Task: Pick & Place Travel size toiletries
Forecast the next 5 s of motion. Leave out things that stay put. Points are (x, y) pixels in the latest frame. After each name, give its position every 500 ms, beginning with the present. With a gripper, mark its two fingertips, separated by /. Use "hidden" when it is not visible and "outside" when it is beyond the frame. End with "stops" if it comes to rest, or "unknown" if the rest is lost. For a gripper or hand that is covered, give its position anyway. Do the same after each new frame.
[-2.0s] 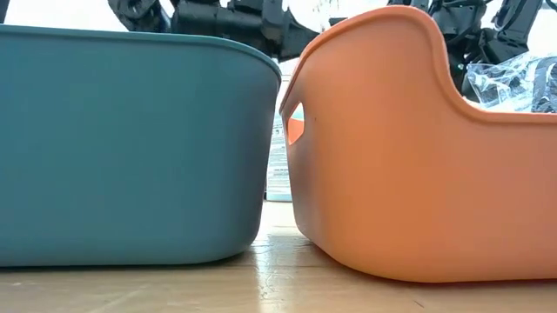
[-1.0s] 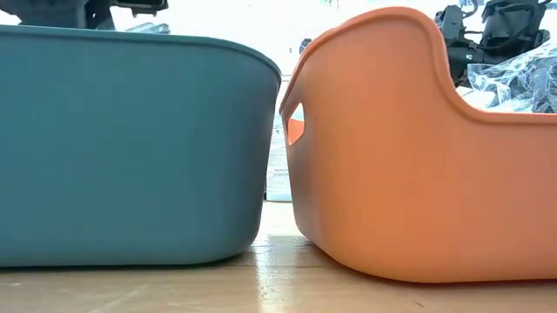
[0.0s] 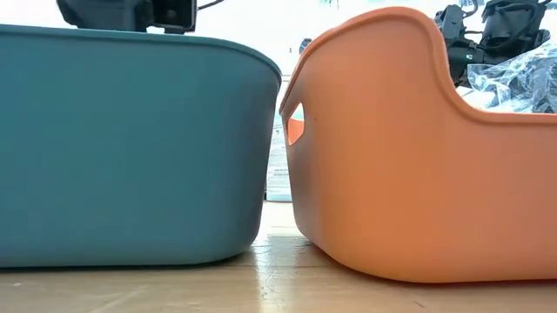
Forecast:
left gripper: (100, 111)/(165, 111) (134, 128)/(185, 128) (170, 143)/(212, 143) (189, 167)/(226, 166) (197, 169)/(223, 167) (194, 164)/(214, 162) (164, 138)/(186, 137) (133, 112)/(157, 111) (110, 91)/(137, 91) (118, 91)/(146, 91) (115, 91)/(152, 91)

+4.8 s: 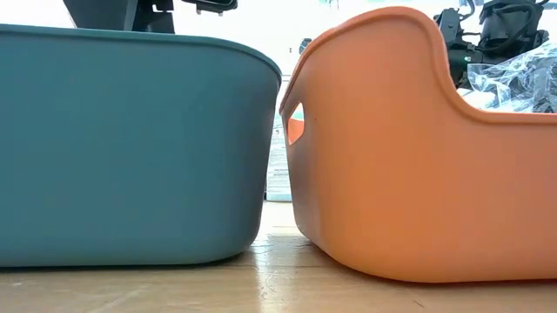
left gripper: (122, 91)/(152, 91) (105, 91)/(152, 91) (102, 95)/(161, 94) (153, 111)/(205, 109) (180, 130)/(223, 128) (189, 152)/(224, 150) (198, 174)/(226, 172) (199, 166)/(221, 164) (187, 134)/(207, 132) (161, 76)/(183, 75) (143, 34)/(166, 37)
right gripper: (405, 91)/(418, 81) (405, 92)/(418, 82) (404, 93)/(417, 83) (403, 95)/(416, 85) (401, 97)/(414, 86) (400, 99)/(413, 88) stops

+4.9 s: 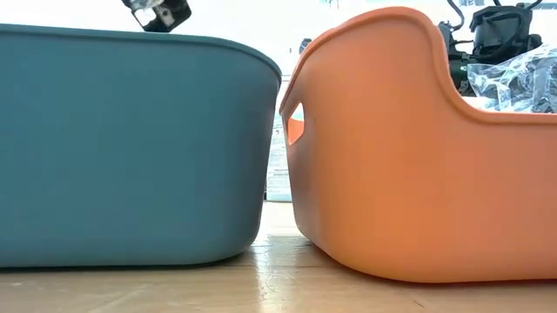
left gripper: (144, 28)/(165, 30) (135, 59)/(168, 61) (126, 90)/(171, 91) (117, 122)/(174, 122) (139, 112)/(191, 111) (164, 111)/(211, 109) (198, 141)/(235, 137) (204, 146)/(235, 143) (199, 139)/(224, 136) (184, 129)/(208, 127) (154, 115)/(183, 114)

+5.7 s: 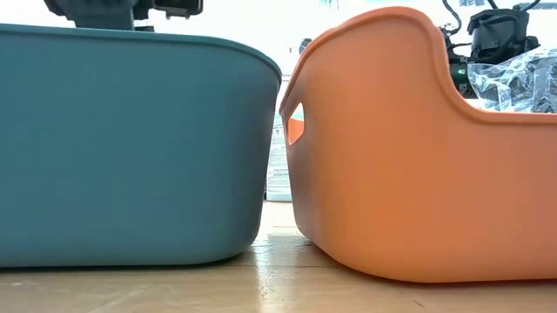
left gripper: (113, 96)/(148, 96) (154, 103)/(194, 100) (192, 114)/(234, 110) (218, 143)/(252, 137) (230, 161)/(256, 156) (238, 170)/(256, 167) (206, 124)/(227, 120) (159, 97)/(183, 95) (121, 107)/(159, 107) (144, 90)/(190, 89) (170, 48)/(202, 45)
right gripper: (396, 104)/(409, 94) (396, 104)/(409, 94) (396, 104)/(409, 94) (395, 105)/(408, 95) (395, 105)/(408, 95) (395, 105)/(408, 95) (395, 105)/(408, 95) (395, 105)/(408, 95) (395, 105)/(408, 95) (396, 104)/(409, 93) (397, 85)/(409, 73)

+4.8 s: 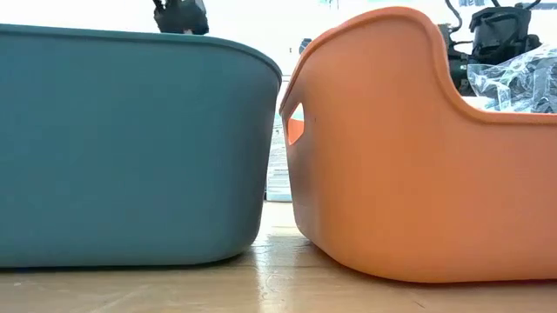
left gripper: (170, 48)/(202, 45) outside (131, 30)/(136, 23) (99, 46)/(114, 41) (73, 67)/(95, 63) (70, 79)/(91, 75) (72, 88)/(94, 83) (74, 93)/(96, 89) (74, 97)/(96, 92) stops
right gripper: (398, 102)/(411, 91) (396, 59)/(407, 46) (394, 35)/(404, 23) (402, 48)/(411, 34) (409, 62)/(418, 47) (412, 63)/(421, 48) (419, 79)/(428, 64) (430, 90)/(438, 72) (442, 88)/(448, 66) (454, 87)/(458, 61) (454, 87)/(458, 61)

